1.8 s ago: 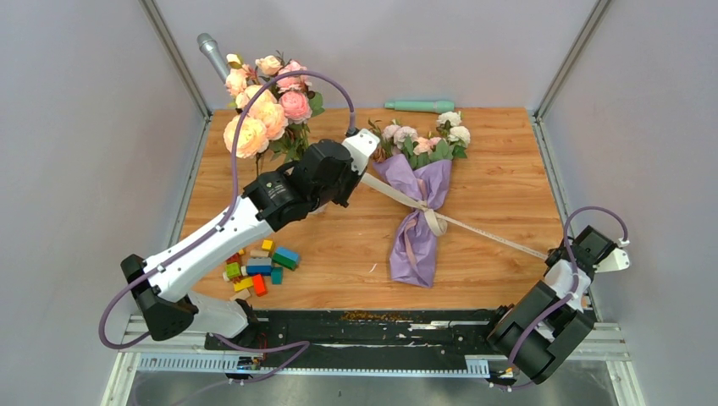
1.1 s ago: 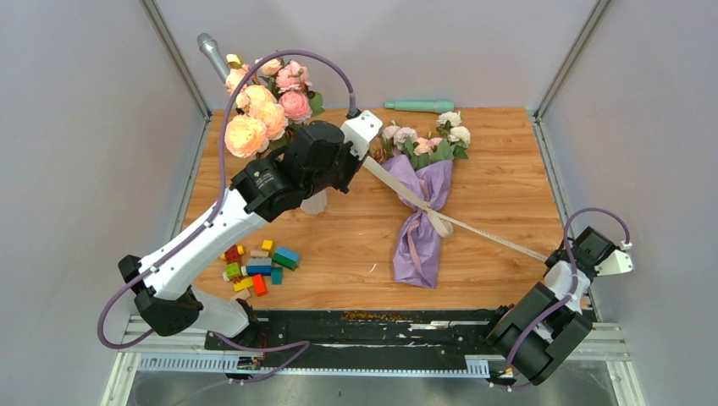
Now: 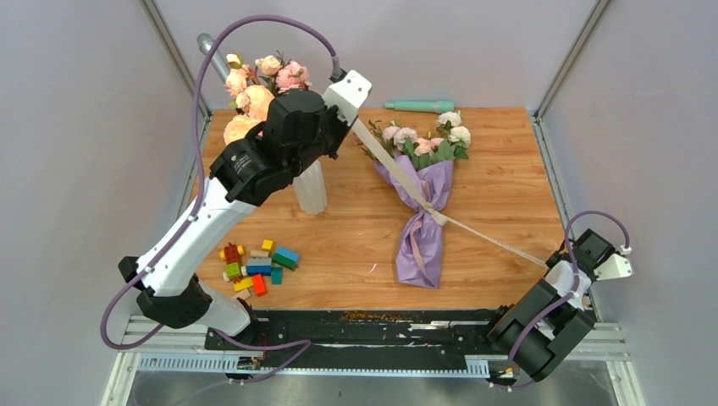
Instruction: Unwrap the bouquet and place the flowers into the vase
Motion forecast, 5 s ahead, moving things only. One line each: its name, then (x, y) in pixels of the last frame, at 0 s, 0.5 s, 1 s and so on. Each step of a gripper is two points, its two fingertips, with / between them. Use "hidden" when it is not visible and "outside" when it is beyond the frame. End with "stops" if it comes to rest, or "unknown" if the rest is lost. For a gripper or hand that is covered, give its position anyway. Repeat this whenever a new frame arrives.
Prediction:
cream ribbon: (429, 207) (426, 204) (423, 200) (421, 200) (425, 210) (426, 216) (427, 221) (432, 224) stops
robot's left gripper: (342, 121)/(342, 121) (330, 105)/(330, 105) (310, 95)/(310, 95) (293, 92)/(293, 92) (280, 89)/(280, 89) (280, 97)/(282, 99) (296, 125)/(331, 158) (397, 175)/(416, 210) (405, 193)/(423, 216) (404, 200)/(421, 218) (402, 203)/(420, 218)
robot's right gripper: (563, 269)/(563, 270) (565, 274)/(565, 276) (565, 283)/(565, 284) (567, 288)/(568, 289) (570, 292)/(570, 293) (576, 278)/(577, 288) (560, 248)/(570, 277) (520, 211)/(540, 231) (453, 206)/(470, 211) (436, 218)/(456, 221) (439, 222)/(452, 225)

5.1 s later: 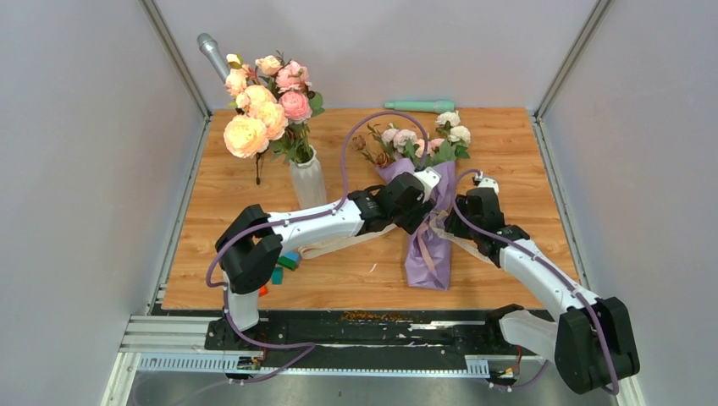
robot's left gripper: (401, 205)/(418, 220) (397, 212)/(415, 226) (399, 203)/(419, 217) (400, 209)/(417, 222) (404, 211)/(415, 219) (414, 210)/(414, 210) stops
robot's right gripper: (447, 222)/(457, 224) (451, 214)/(467, 218) (432, 220)/(451, 224) (456, 220)/(457, 220) (468, 221)/(470, 222) (439, 232)/(462, 237) (448, 239)/(454, 240) (463, 235)/(464, 236) (465, 228)/(488, 237) (427, 238)/(448, 243) (409, 241)/(423, 244)

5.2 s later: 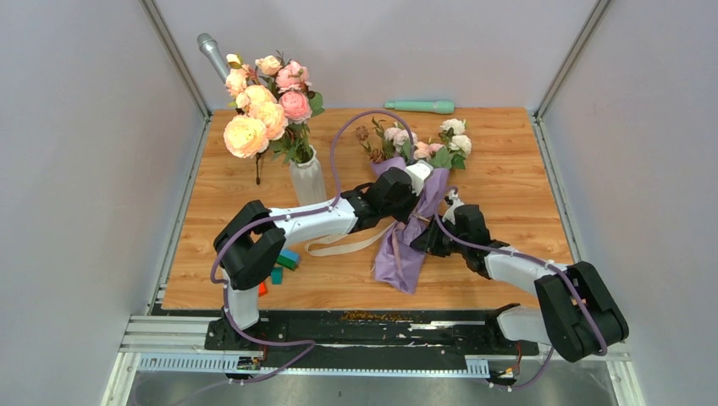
robot's left gripper: (414, 207)/(414, 207) (409, 202)/(409, 202) (410, 199)/(410, 199) (412, 197)/(412, 197) (417, 193)/(417, 193) (426, 192)/(426, 192) (412, 185)/(423, 191) (397, 203)/(418, 216) (392, 225)/(410, 235) (400, 231)/(404, 233) (402, 232)/(402, 232)
robot's right gripper: (412, 243)/(415, 244) (414, 243)/(415, 243) (415, 243)/(416, 243) (415, 242)/(416, 243) (417, 241)/(417, 241) (418, 239)/(419, 239) (420, 243)/(433, 245) (431, 225)/(443, 225) (427, 215)/(436, 214) (422, 212)/(428, 211) (422, 212)/(426, 211)

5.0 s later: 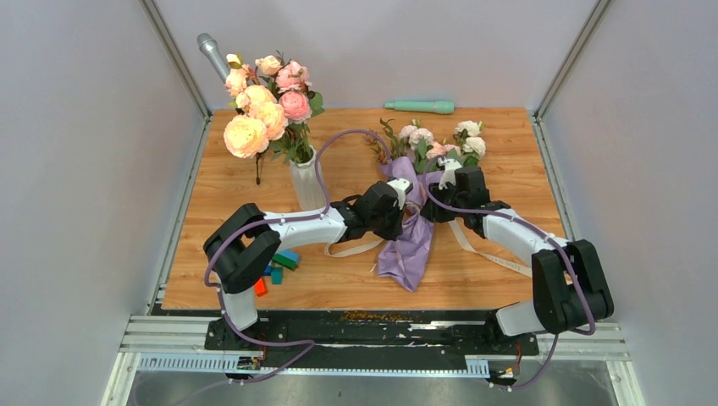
robot's right gripper: (422, 212)/(426, 211) (420, 212)/(421, 211) (434, 203)/(435, 203) (438, 202)/(443, 202) (417, 215)/(423, 214) (417, 217)/(423, 215) (415, 213)/(423, 212) (423, 211)/(424, 210) (433, 209)/(434, 209) (441, 211)/(442, 211) (450, 212)/(453, 213)

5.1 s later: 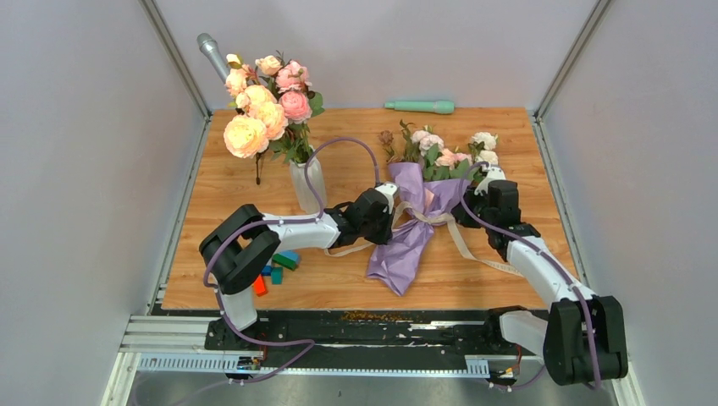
robot's left gripper: (391, 235)/(391, 235) (389, 236)/(389, 236) (389, 236)/(389, 236) (389, 236)/(389, 236) (389, 236)/(389, 236) (387, 237)/(387, 237) (387, 238)/(387, 238) (382, 236)/(389, 239) (384, 220)/(403, 228) (407, 214)/(423, 217) (410, 217)/(424, 218)
robot's right gripper: (452, 210)/(455, 211) (437, 221)/(444, 221) (426, 223)/(434, 223) (424, 217)/(428, 217) (422, 219)/(423, 219) (417, 210)/(418, 210) (403, 209)/(404, 209) (405, 197)/(413, 197) (425, 210)/(437, 211) (438, 218)/(450, 220) (446, 217)/(459, 219)

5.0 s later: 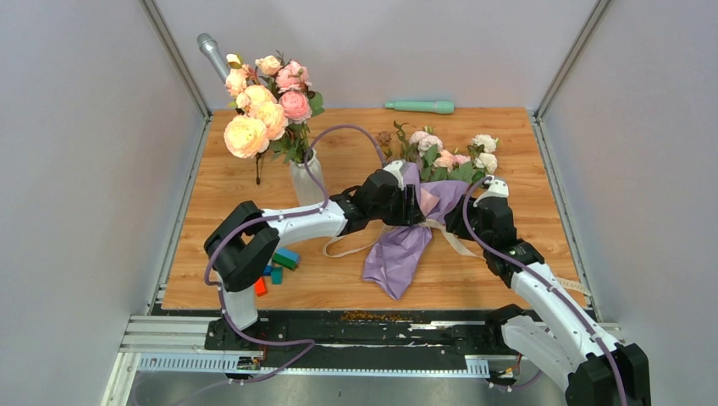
robot's left gripper: (410, 217)/(424, 218) (408, 221)/(420, 221) (412, 220)/(412, 220) (405, 219)/(405, 219) (402, 221)/(402, 221) (403, 220)/(403, 220) (403, 219)/(403, 219) (393, 217)/(393, 217) (386, 213)/(388, 214) (393, 209)/(407, 221) (407, 215)/(417, 229)
robot's right gripper: (446, 217)/(459, 219) (447, 219)/(460, 222) (437, 222)/(449, 223) (424, 225)/(434, 225) (413, 212)/(422, 210) (407, 216)/(415, 214) (410, 217)/(411, 216) (430, 216)/(431, 216) (445, 241)/(451, 243) (436, 223)/(451, 225) (437, 223)/(451, 226)

